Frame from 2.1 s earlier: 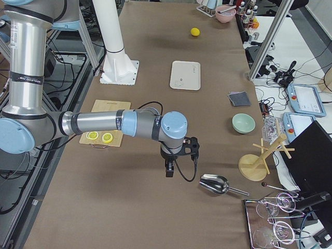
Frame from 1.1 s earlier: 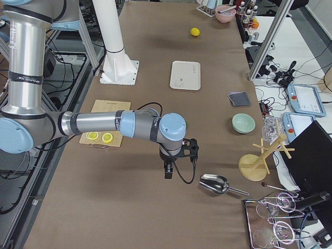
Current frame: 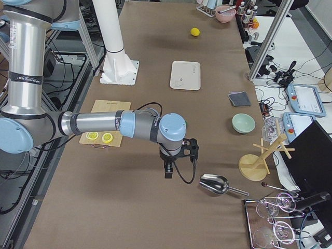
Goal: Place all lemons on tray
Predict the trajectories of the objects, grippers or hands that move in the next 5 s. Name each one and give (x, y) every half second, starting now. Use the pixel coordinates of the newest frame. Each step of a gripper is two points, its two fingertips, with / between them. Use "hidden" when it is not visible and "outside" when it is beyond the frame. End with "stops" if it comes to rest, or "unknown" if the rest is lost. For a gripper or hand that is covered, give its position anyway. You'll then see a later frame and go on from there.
green lime: hidden hidden hidden hidden hidden (181, 125) (181, 125) (181, 125) (181, 125) (181, 124) (184, 117)
left gripper: (168, 178)/(169, 174) (169, 177)/(170, 174) (172, 175)/(173, 172) (179, 171)/(179, 167) (187, 161)/(186, 157) (195, 143)/(193, 140) (194, 130)/(192, 127) (190, 127)/(188, 123) (186, 128)/(184, 123) (183, 128)/(181, 123) (186, 121)/(184, 116)

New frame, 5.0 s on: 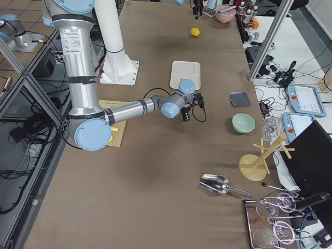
yellow lemon: (195, 32) (195, 32) (195, 32) (195, 32) (195, 33) (195, 40) (195, 49) hidden hidden hidden hidden
green lime: (184, 117) (187, 103) (191, 89) (191, 84) (191, 81) (190, 78) (188, 75) (190, 78) (187, 78) stops
left gripper: (186, 121)/(184, 116) (188, 107)/(187, 102) (190, 94)/(191, 88) (191, 88)/(191, 83) (190, 85)/(191, 80) (188, 82)/(190, 76) (187, 79)/(188, 74) (189, 81)/(190, 76) (186, 82)/(187, 77) (190, 83)/(190, 78) (194, 85)/(194, 80)
right gripper: (196, 19)/(201, 16) (196, 24)/(201, 20) (195, 29)/(200, 25) (195, 32)/(199, 28) (195, 35)/(198, 30) (195, 42)/(197, 37) (194, 52)/(195, 48) (189, 62)/(190, 58) (187, 64)/(188, 60) (188, 63)/(190, 59) (189, 62)/(192, 58)

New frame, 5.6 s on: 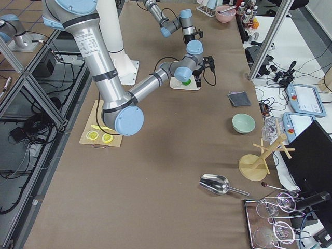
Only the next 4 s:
left gripper: (199, 87)/(198, 82) (200, 115)/(199, 110) (201, 143)/(201, 137) (197, 168)/(197, 163) (191, 183)/(191, 178) stops
right gripper: (190, 61)/(193, 57) (196, 43)/(198, 39) (201, 25)/(203, 22) (204, 17)/(205, 13) outside outside outside outside outside

